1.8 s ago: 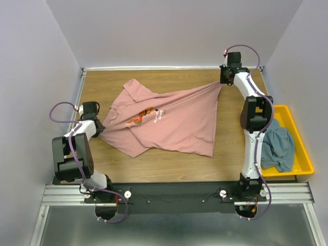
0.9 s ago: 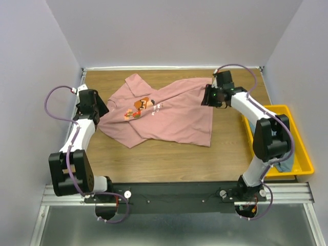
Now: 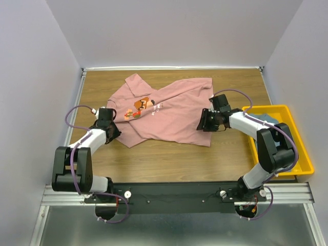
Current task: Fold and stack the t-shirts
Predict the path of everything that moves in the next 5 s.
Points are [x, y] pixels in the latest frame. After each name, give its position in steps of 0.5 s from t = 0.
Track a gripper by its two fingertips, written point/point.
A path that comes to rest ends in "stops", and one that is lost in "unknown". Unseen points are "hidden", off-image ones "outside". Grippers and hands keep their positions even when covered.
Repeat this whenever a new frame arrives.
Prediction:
pink printed t-shirt: [160, 112] [163, 112] [163, 111] [164, 110] [164, 110] [166, 107] [168, 103] stops
robot's left gripper: [116, 135]/[117, 134] [103, 128]/[104, 128] [102, 121]/[108, 119] [115, 128]/[120, 126] [116, 129]/[122, 127] [121, 120]/[126, 119] [118, 103]/[126, 100] [97, 118]/[113, 111] [92, 122]/[108, 114] stops
robot's right gripper: [197, 129]/[203, 130] [212, 121]/[217, 124] [218, 116]/[224, 119] [204, 132]/[209, 134] [215, 122]/[220, 124] [217, 115]/[222, 117] [212, 108]/[219, 110] [152, 130]/[157, 124] [138, 138]/[141, 133] [140, 136]/[140, 136] [138, 124]/[140, 122]

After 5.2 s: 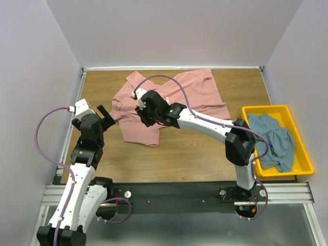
pink printed t-shirt: [168, 104] [168, 104] [168, 105] [168, 106] [168, 106] [168, 106] [168, 106] [168, 106] [167, 110] [166, 113] [166, 113]
robot's left gripper: [92, 121]/[107, 113] [92, 121]/[108, 113] [93, 121]/[108, 114] [93, 121]/[108, 114] [101, 121]/[116, 115] [102, 121]/[117, 116] [102, 122]/[117, 116] [103, 122]/[118, 116] [103, 122]/[118, 116] [104, 122]/[119, 116] [117, 134]/[130, 129]
robot's right gripper: [142, 121]/[145, 119] [141, 145]/[146, 138] [143, 138]/[143, 138] [145, 114]/[149, 110] [152, 127]/[156, 123] [140, 148]/[146, 141] [139, 144]/[144, 140] [145, 143]/[145, 143] [142, 158]/[142, 158] [136, 168]/[141, 163] [195, 121]/[203, 121]

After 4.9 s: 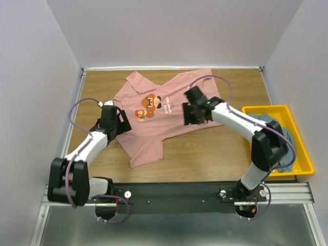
pink printed t-shirt: [166, 113] [166, 113] [163, 109] [164, 105] [164, 105] [164, 105] [164, 105] [163, 107] stops
robot's left gripper: [114, 130]/[128, 126] [118, 128]/[129, 123] [110, 114]/[121, 110] [109, 111]/[120, 107] [109, 114]/[121, 110] [106, 128]/[119, 123] [126, 131]/[137, 129] [144, 137]/[154, 137] [143, 139]/[154, 137] [115, 140]/[124, 136] [115, 142]/[123, 138]
robot's right gripper: [184, 125]/[192, 124] [202, 120]/[210, 121] [208, 115]/[215, 117] [216, 111]/[222, 115] [215, 111]/[220, 114] [211, 116]/[218, 118] [206, 121]/[213, 123] [206, 125]/[214, 126] [207, 124]/[214, 126] stops

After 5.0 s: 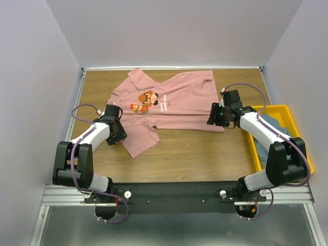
pink printed t-shirt: [163, 108] [163, 108] [163, 108] [163, 108] [163, 108] [162, 106] [161, 98] [159, 82] [148, 43] [154, 86] [161, 111]
robot's left gripper: [115, 142]/[123, 138] [119, 145]/[127, 142] [121, 145]/[127, 143] [126, 142]/[126, 142] [121, 138]/[121, 138] [120, 134]/[120, 134] [113, 129]/[113, 129] [90, 62]/[90, 62] [40, 8]/[40, 8] [20, 6]/[20, 6] [105, 72]/[105, 72]
robot's right gripper: [208, 123]/[215, 124] [209, 122]/[216, 123] [210, 123]/[217, 124] [211, 125]/[218, 126] [217, 126]/[225, 127] [218, 130]/[225, 132] [223, 129]/[223, 129] [226, 74]/[226, 74] [256, 15]/[256, 15] [293, 22]/[293, 22] [229, 73]/[229, 73]

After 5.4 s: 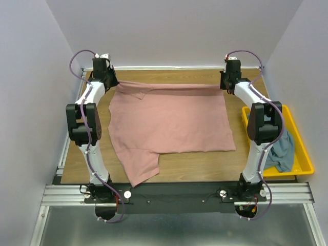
robot's left gripper: [116, 82]/[116, 82] [116, 83]/[116, 83] [116, 89]/[116, 89] [119, 98]/[119, 98] [119, 75]/[119, 75] [119, 82]/[119, 82] [120, 98]/[120, 98] [120, 100]/[120, 100] [120, 87]/[120, 87] [125, 86]/[125, 86] [126, 89]/[126, 89]
robot's right gripper: [224, 85]/[224, 85] [225, 83]/[225, 83] [228, 93]/[228, 93] [227, 99]/[227, 99] [224, 75]/[224, 75] [224, 83]/[224, 83] [225, 92]/[225, 92] [220, 98]/[226, 99] [198, 85]/[205, 85] [153, 101]/[157, 99] [153, 103]/[158, 101]

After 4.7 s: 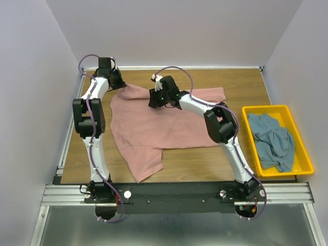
pink printed t-shirt: [167, 126] [167, 127] [167, 127] [167, 127] [167, 127] [167, 127] [167, 127] [167, 127] [167, 127] [170, 135] [173, 141]
robot's left gripper: [126, 85]/[126, 85] [125, 92]/[125, 92] [127, 109]/[127, 109] [127, 99]/[127, 99] [128, 95]/[128, 95] [128, 89]/[130, 88] [122, 90]/[129, 87] [121, 125]/[128, 123] [121, 129]/[127, 127] [122, 135]/[128, 133] [119, 139]/[125, 136]
robot's right gripper: [149, 105]/[153, 103] [157, 101]/[162, 99] [160, 106]/[165, 104] [158, 108]/[162, 106] [156, 107]/[161, 105] [157, 111]/[162, 109] [171, 109]/[177, 108] [208, 115]/[215, 116] [216, 128]/[223, 130] [220, 144]/[228, 148] [222, 126]/[230, 131]

